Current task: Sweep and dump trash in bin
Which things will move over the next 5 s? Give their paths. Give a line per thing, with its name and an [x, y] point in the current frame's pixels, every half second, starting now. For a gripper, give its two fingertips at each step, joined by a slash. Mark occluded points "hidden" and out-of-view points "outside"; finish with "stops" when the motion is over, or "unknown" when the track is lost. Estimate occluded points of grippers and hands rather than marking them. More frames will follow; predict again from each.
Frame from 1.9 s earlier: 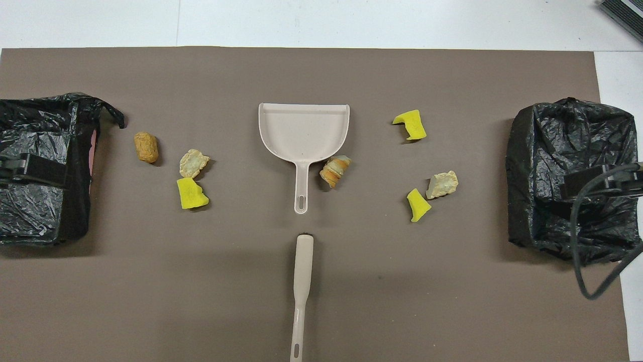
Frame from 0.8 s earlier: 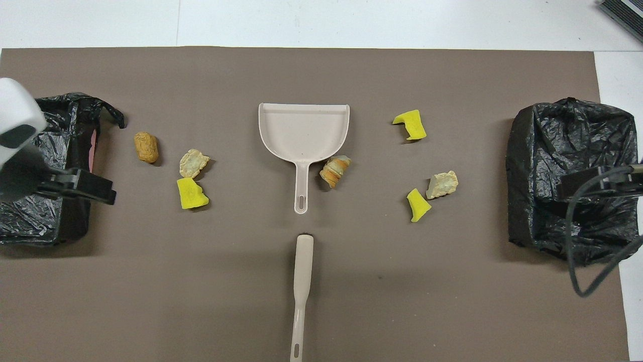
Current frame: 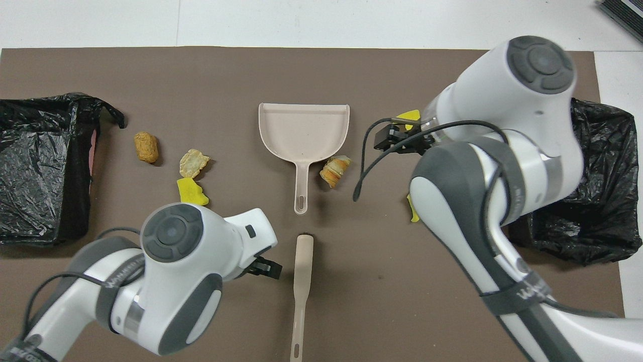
beige dustpan: [303, 143] [303, 143] [303, 143] [303, 143] [305, 143] [313, 144] [323, 138] [331, 135] [316, 165] [302, 190] [295, 201]
beige hand brush: [301, 294] [301, 294] [301, 294] [301, 294] [300, 293] [294, 290] [273, 272] [253, 255] [181, 175] [128, 149] [131, 149]
robot's left gripper: [285, 281]/[246, 271] [324, 324]/[287, 316] [312, 321]/[297, 320] [308, 318]/[297, 317] [306, 317]/[296, 316] [300, 317]/[289, 316] [276, 300]/[264, 300] [228, 243]/[216, 245] [162, 186]/[150, 186] [107, 167]/[94, 166] [127, 169]/[116, 168]
robot's right gripper: [402, 162]/[361, 150] [351, 172]/[316, 155] [333, 180]/[297, 164] [324, 185]/[288, 174] [313, 189]/[292, 185] [314, 189]/[301, 188] [349, 174]/[336, 178] [372, 174]/[362, 182] [364, 188]/[356, 200] [348, 207]/[343, 220] [341, 208]/[336, 221]

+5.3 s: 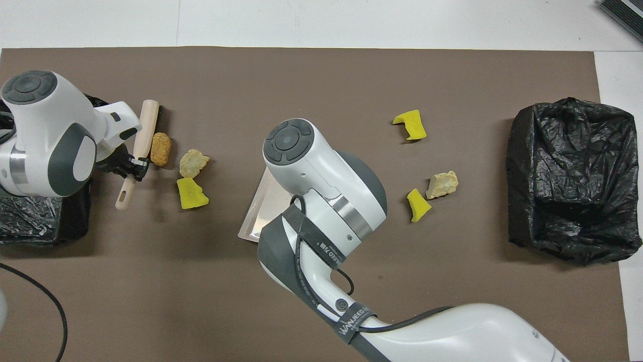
beige dustpan: [291, 205] [288, 206] [285, 207] [284, 207] [284, 207] [282, 208] [280, 210] [280, 210] [268, 176] [316, 143] [371, 111]
beige hand brush: [139, 152] [171, 167] [219, 189] [247, 208] [219, 200] [197, 206] [182, 222] [225, 232] [167, 185] [205, 208] [254, 238]
brown nugget: [160, 149] [192, 162] [241, 183] hidden [269, 196] hidden hidden hidden [265, 153] [318, 123] [378, 90]
pale food scrap: [193, 163] [213, 172] [257, 194] hidden [283, 209] [283, 210] [281, 211] hidden [277, 171] [325, 143] [379, 113]
yellow sponge chunk: [192, 194] [195, 199] [202, 203] hidden hidden hidden [205, 202] [272, 225] [260, 194] [302, 157] [351, 120]
robot's left gripper: [144, 177]/[134, 176] [181, 195]/[170, 193] [241, 222]/[231, 220] [240, 226]/[229, 226] [174, 225]/[163, 227] [174, 244]/[163, 244] [227, 256]/[217, 254] [223, 248]/[212, 247] [159, 209]/[147, 210] [188, 214]/[177, 215] [269, 254]/[258, 255]
robot's right gripper: [339, 209]/[334, 222] [334, 209]/[329, 222] [331, 211]/[327, 224] [331, 211]/[327, 224] [329, 211]/[325, 223] [328, 213]/[323, 225] [328, 213]/[323, 226] [325, 213]/[320, 225] [317, 187]/[308, 198] [342, 163]/[329, 169] [384, 144]/[369, 149]

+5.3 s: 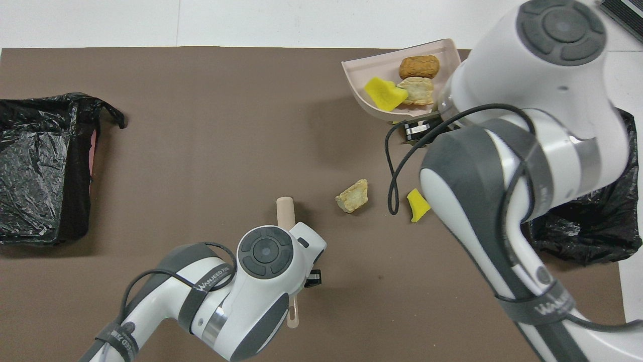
beige dustpan: [410, 88] [515, 91] [546, 92] [590, 107] [600, 122] [597, 135] [595, 151] [603, 157] [614, 157] [633, 156] [642, 156]
beige hand brush: [288, 259] [299, 277] [301, 281] [301, 281] [302, 284] [305, 293] stops
brown nugget: [419, 67] [524, 67] [555, 68] [600, 83] [609, 98] [607, 112] [607, 130] [583, 133] [554, 136] [555, 142] [555, 142]
pale food scrap: [416, 92] [520, 91] [551, 92] [597, 106] [607, 120] [605, 134] [609, 152] [589, 155] [548, 163] [543, 156] [543, 156]
yellow sponge chunk: [385, 94] [487, 87] [517, 88] [564, 101] [573, 115] [571, 129] [574, 152] [575, 174] [572, 182] [565, 177] [562, 176]
robot's left gripper: [297, 283]/[286, 284] [307, 301]/[296, 301] [309, 304]/[298, 305] [309, 303]/[298, 304] [311, 313]/[300, 314] [323, 305]/[285, 310] [321, 298]/[281, 304] stops
robot's right gripper: [441, 139]/[425, 141] [555, 142]/[537, 142] [627, 147]/[608, 147] outside/[624, 162] outside/[624, 176] [639, 194]/[620, 193] outside outside outside outside outside

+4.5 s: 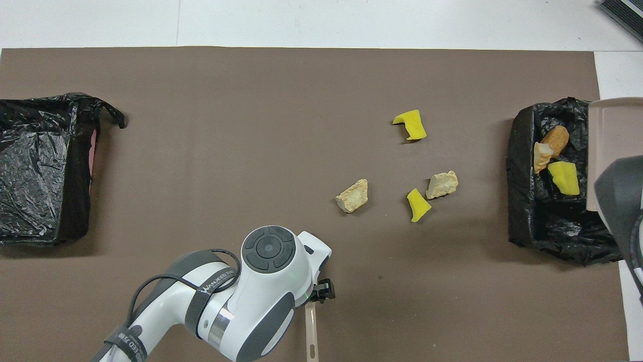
beige dustpan: [633, 156] [642, 156] [612, 147] [550, 144] [456, 133] [383, 120] [342, 119] [319, 122] stops
robot's left gripper: [320, 297]/[280, 303] [320, 297]/[280, 303] [320, 297]/[280, 303] [312, 283]/[272, 290] [289, 240]/[248, 250] [226, 180]/[184, 188] [207, 179]/[164, 180] [207, 177]/[164, 178] [219, 157]/[178, 157] [283, 146]/[243, 148] [312, 150]/[274, 151]
robot's right gripper: outside outside outside [639, 151]/[634, 167] [518, 162]/[508, 173] [411, 155]/[397, 158] [336, 163]/[323, 162] [322, 165]/[299, 162] [352, 147]/[313, 141] [409, 157]/[366, 156] [415, 185]/[373, 185]

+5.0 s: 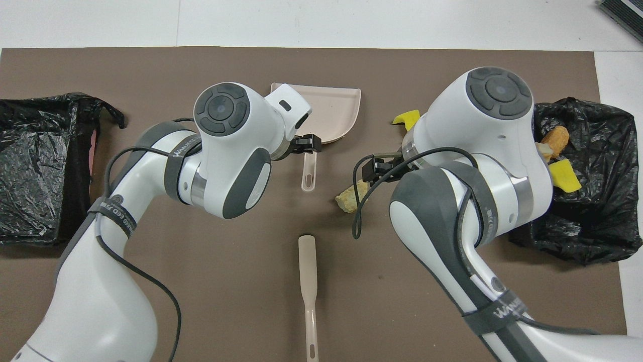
beige dustpan: [314, 123] [314, 123] [313, 123] [272, 112] [229, 105] [214, 124] [208, 140] [206, 141] [200, 142] stops
robot's left gripper: [311, 149]/[272, 150] [330, 158]/[297, 159] [316, 155]/[304, 156] [292, 141]/[279, 143] [227, 128]/[214, 129] [204, 165]/[191, 165] [204, 185]/[189, 185] [198, 191]/[185, 191] stops
robot's right gripper: [415, 183]/[373, 183] [417, 189]/[375, 189] [417, 189]/[375, 189] [415, 188]/[373, 188] [389, 210]/[348, 210] [363, 235]/[322, 233] [333, 273]/[293, 268] [327, 299]/[289, 294] [321, 323]/[285, 316] [317, 326]/[293, 322] [318, 326]/[296, 322]

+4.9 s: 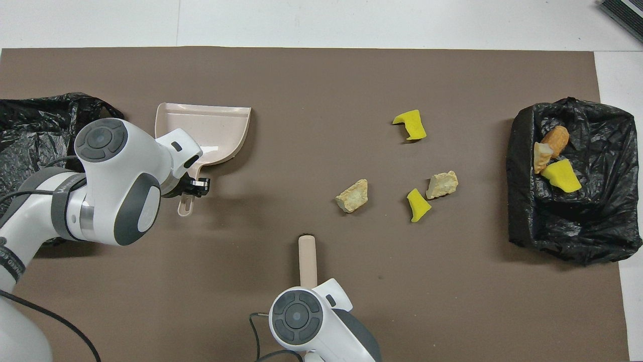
beige dustpan: [200, 142] [203, 139] [205, 122] [204, 111] [213, 125] [228, 152] [245, 185] [251, 195] [253, 202] [262, 212] [267, 216]
beige hand brush: [309, 295] [314, 294] [353, 257] [411, 215] [460, 196] [489, 195] [480, 217] [434, 241] [386, 253] [362, 254] [326, 250]
orange-crusted bread piece: [353, 196] [353, 196] [353, 196] [353, 196] [353, 196] [353, 196] [353, 196] [353, 196] [339, 193] [323, 191] [286, 189]
pale food scrap: [442, 184] [442, 184] [442, 184] hidden hidden [442, 184] [437, 186] [408, 194] [363, 206] [342, 207] [306, 202]
small yellow sponge wedge: [418, 205] [418, 205] hidden hidden hidden [418, 205] [414, 206] [396, 214] [366, 232] [345, 232] [304, 224]
robot's left gripper: [198, 191]/[185, 191] [197, 190]/[185, 189] [186, 169]/[173, 164] [163, 156]/[152, 148] [154, 151]/[145, 142] [168, 173]/[164, 161] [184, 198]/[182, 185] [188, 205]/[187, 191] [189, 210]/[189, 197] [199, 221]/[199, 208] [206, 225]/[206, 212]
robot's right gripper: [318, 326]/[295, 322] [314, 323]/[304, 321] [342, 294]/[330, 292] [418, 243]/[406, 241] [480, 204]/[469, 203] [505, 215]/[494, 216] [495, 236]/[484, 237] [441, 264]/[431, 264] [388, 280]/[378, 279] [369, 280]/[359, 279] [331, 278]/[321, 278]

